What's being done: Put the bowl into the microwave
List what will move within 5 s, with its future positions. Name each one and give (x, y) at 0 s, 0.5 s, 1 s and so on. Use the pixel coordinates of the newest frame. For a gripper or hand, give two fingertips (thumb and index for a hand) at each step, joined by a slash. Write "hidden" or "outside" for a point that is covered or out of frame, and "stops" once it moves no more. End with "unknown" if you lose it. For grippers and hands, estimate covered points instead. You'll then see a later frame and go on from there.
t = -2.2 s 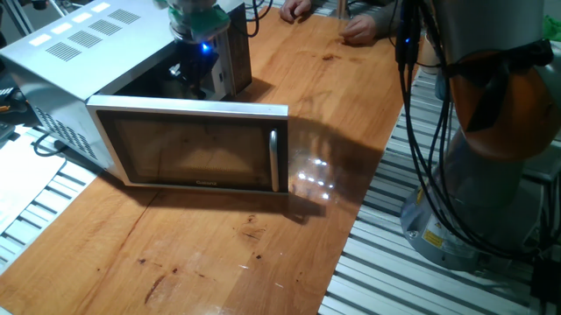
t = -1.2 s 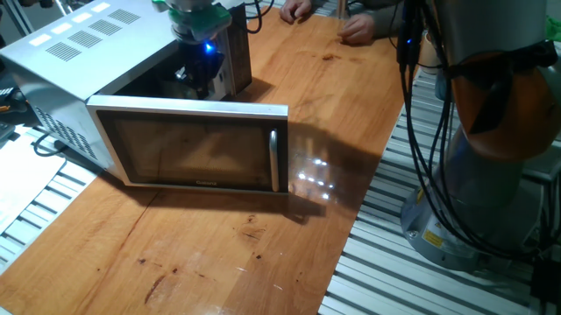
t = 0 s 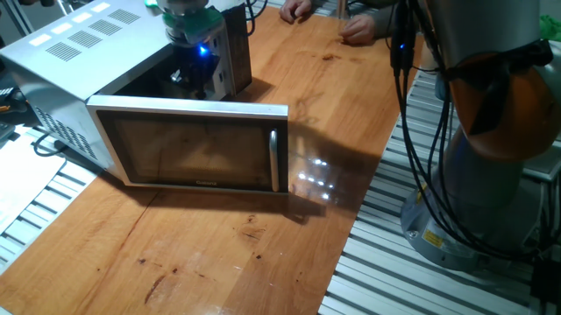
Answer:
microwave door with dark window: (195, 146) (195, 146) (194, 139) (191, 125) (187, 111) (183, 108) stops
robot gripper: (202, 98)/(198, 99) (201, 98)/(196, 99) (199, 99)/(195, 100) (199, 100)/(195, 101) (199, 98)/(195, 99) (200, 92)/(196, 93) (202, 90)/(198, 91) (203, 87)/(199, 87) (205, 74)/(200, 75) (207, 60)/(203, 61) (211, 53)/(206, 54)

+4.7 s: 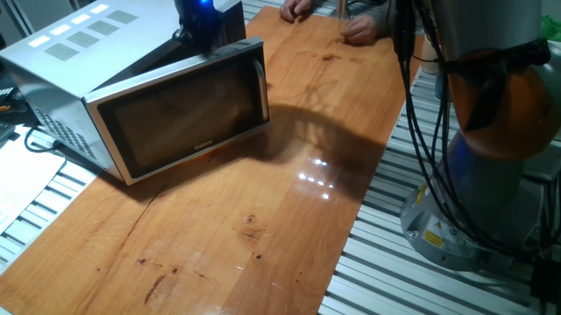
microwave door with dark window: (182, 109) (182, 109) (182, 109) (182, 109) (182, 109) (182, 109) (181, 107) (176, 104) (172, 101) (168, 98) (165, 97)
robot gripper: (209, 55)/(204, 56) (212, 52)/(208, 53) (218, 53)/(214, 53) (217, 49)/(213, 50) (218, 42)/(214, 43) (222, 42)/(217, 43) (223, 50)/(219, 51) (219, 49)/(215, 50) (215, 49)/(211, 50) (207, 52)/(203, 52) (198, 53)/(194, 54)

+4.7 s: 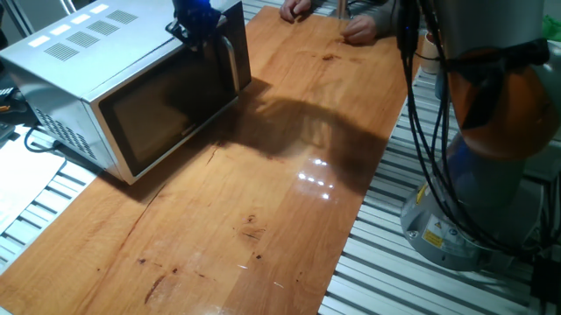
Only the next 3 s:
robot gripper: (202, 53)/(198, 54) (195, 53)/(191, 53) (211, 59)/(207, 60) (218, 63)/(213, 64) (221, 59)/(217, 60) (224, 51)/(219, 52) (226, 45)/(222, 45)
hand on the right: (346, 27)/(341, 34) (346, 27)/(341, 34) (346, 27)/(340, 34) (344, 28)/(339, 36) (347, 26)/(343, 35) (354, 21)/(350, 32) (359, 18)/(356, 29)

